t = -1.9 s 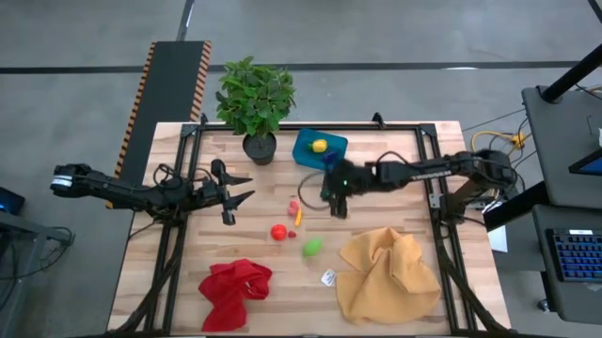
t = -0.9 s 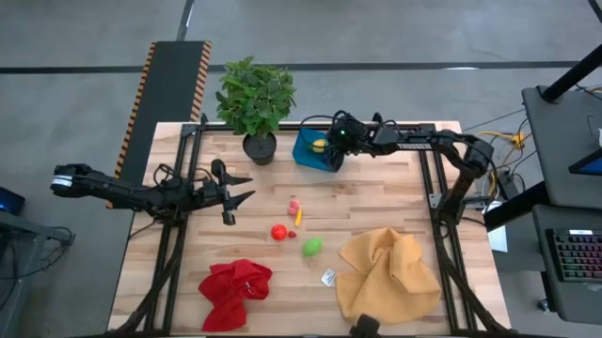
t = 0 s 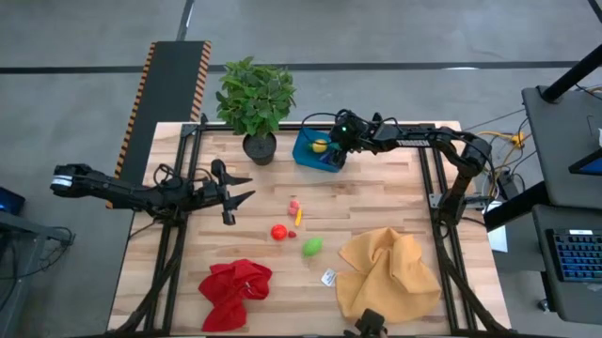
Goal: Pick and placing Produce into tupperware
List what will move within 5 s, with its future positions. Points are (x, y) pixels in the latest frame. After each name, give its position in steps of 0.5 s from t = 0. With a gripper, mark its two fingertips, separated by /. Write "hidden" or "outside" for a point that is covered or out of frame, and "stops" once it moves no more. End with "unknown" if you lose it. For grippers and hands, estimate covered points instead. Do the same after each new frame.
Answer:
robot's right gripper: (329, 151)/(336, 139) (332, 145)/(338, 133) (345, 176)/(346, 161) (337, 208)/(334, 187) (332, 223)/(326, 197) (323, 251)/(313, 227) (316, 259)/(305, 237) (315, 256)/(305, 236) (315, 253)/(307, 238) (314, 246)/(309, 236) (317, 212)/(314, 200)

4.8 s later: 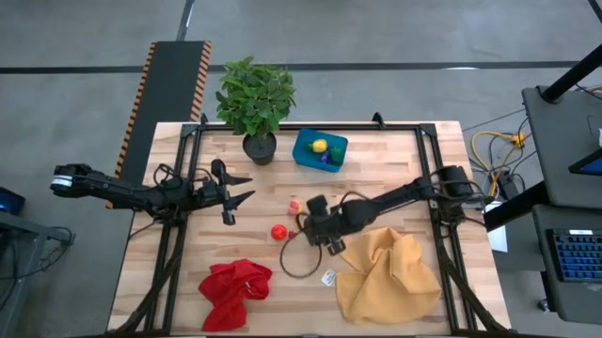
light green toy fruit: hidden (319, 161) (326, 144) (329, 140) (330, 145) stops
robot's left gripper: (252, 180)/(254, 190) (252, 180)/(254, 190) (252, 180)/(255, 190) (253, 180)/(255, 190) (253, 180)/(255, 190) (253, 180)/(255, 190) (253, 181)/(255, 190) (253, 181)/(255, 190) (253, 181)/(255, 190) (254, 181)/(256, 191) (261, 179)/(263, 201)
robot's right gripper: (317, 231)/(313, 220) (323, 170)/(324, 158) (332, 141)/(336, 131) (329, 147)/(333, 137) (329, 148)/(333, 136) (335, 144)/(339, 132) (352, 147)/(353, 133) (359, 186)/(356, 171) (345, 195)/(342, 182) (331, 194)/(329, 181) (335, 190)/(334, 176)

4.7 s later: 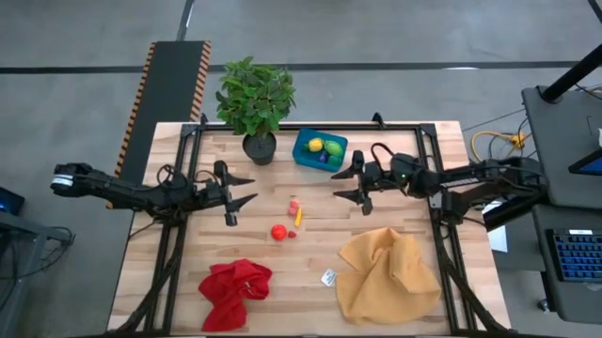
robot's left gripper: (255, 181)/(257, 193) (272, 195)/(267, 218) (283, 211)/(280, 230) (281, 223)/(279, 241) (283, 225)/(281, 243) (281, 225)/(280, 243) (281, 225)/(280, 243) (281, 226)/(280, 240) (284, 224)/(282, 240) (285, 221)/(284, 237) (285, 221)/(284, 235)

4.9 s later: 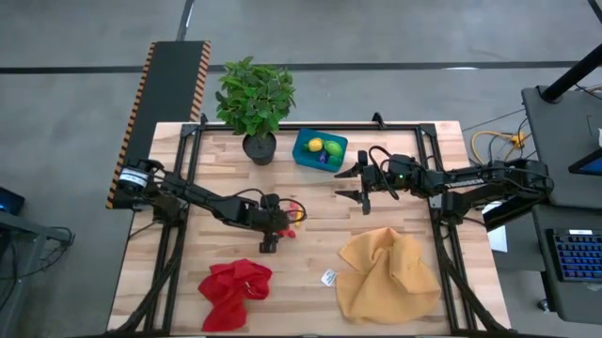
red toy tomato: (282, 229) (289, 206) (296, 183) (302, 164) (307, 152) (305, 149) (303, 152) hidden (303, 154) stops
robot's left gripper: (285, 221)/(284, 235) (285, 217)/(285, 232) (297, 184)/(301, 199) (302, 155)/(308, 169) (305, 145)/(311, 158) (303, 141)/(309, 153) (302, 140)/(310, 155) (308, 148)/(314, 165) (309, 178)/(311, 196) (298, 195)/(296, 213) (296, 198)/(293, 215)

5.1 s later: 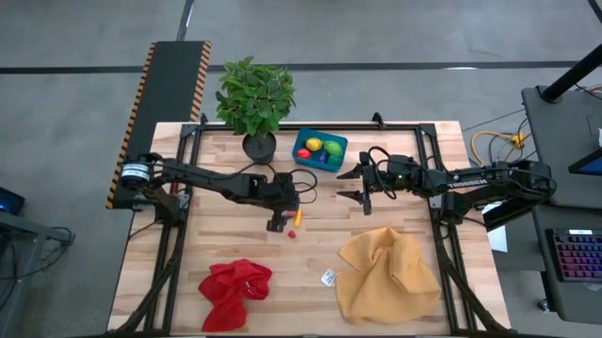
small red strawberry: (292, 235) (292, 235) hidden hidden hidden hidden hidden hidden hidden (324, 180) (335, 166)
robot's left gripper: (296, 198)/(293, 216) (296, 214)/(291, 232) (299, 228)/(293, 245) (297, 230)/(292, 247) (297, 230)/(292, 247) (295, 234)/(293, 243) (295, 234)/(294, 238) (303, 224)/(303, 228) (315, 205)/(315, 209) (324, 176)/(325, 179) (334, 162)/(335, 166)
robot's right gripper: (337, 192)/(336, 179) (337, 192)/(336, 179) (337, 192)/(336, 179) (337, 192)/(337, 179) (337, 192)/(337, 179) (337, 192)/(337, 179) (337, 192)/(337, 179) (337, 192)/(337, 179) (349, 182)/(352, 169) (369, 174)/(373, 162) (369, 173)/(374, 161)

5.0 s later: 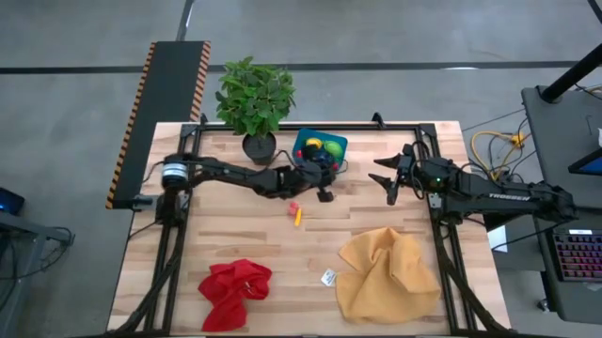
small red strawberry: (335, 166) hidden hidden hidden hidden (326, 156) stops
robot's left gripper: (334, 162)/(335, 166) (332, 152)/(333, 155) (331, 149)/(333, 154) (331, 149)/(333, 154) (332, 144)/(336, 156) (337, 164)/(341, 178) (314, 185)/(316, 198) (293, 200)/(296, 213) (287, 202)/(295, 212) stops

